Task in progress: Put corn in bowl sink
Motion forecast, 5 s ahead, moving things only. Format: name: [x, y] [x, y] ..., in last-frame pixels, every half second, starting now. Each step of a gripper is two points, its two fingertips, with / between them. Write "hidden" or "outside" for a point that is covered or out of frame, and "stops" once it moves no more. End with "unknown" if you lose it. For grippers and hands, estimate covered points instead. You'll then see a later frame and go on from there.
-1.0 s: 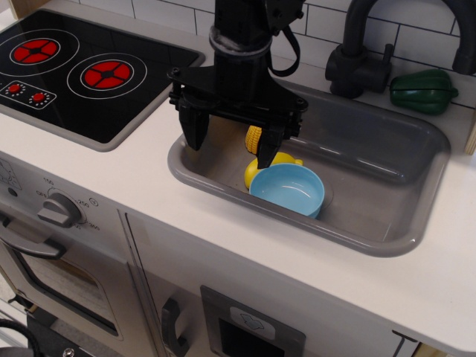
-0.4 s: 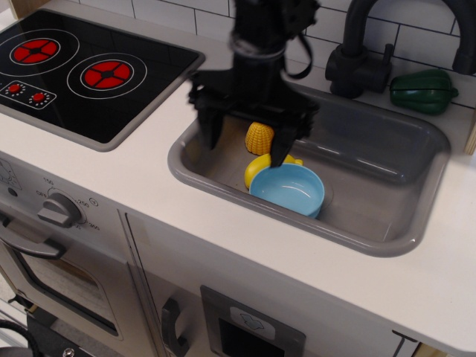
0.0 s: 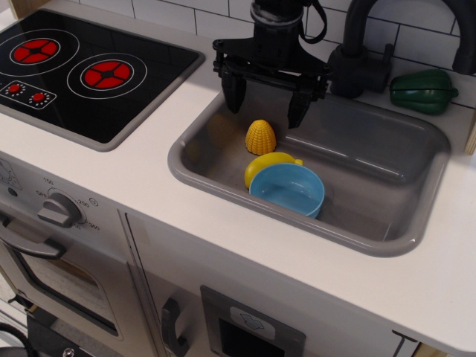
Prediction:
yellow toy corn: [260, 138] [260, 138] [260, 138] [262, 139] [267, 142] [271, 131] [271, 109] [279, 152] [280, 171] [278, 180] [277, 189]
black robot gripper: [234, 112]/[292, 128] [253, 101]/[305, 116] [248, 109]/[295, 123] [248, 129]/[293, 143] [251, 142]/[290, 154] [254, 132]/[289, 140] [251, 112]/[290, 118] [258, 153]/[301, 163] [259, 170]/[301, 181] [256, 159]/[305, 168] [252, 147]/[308, 156]

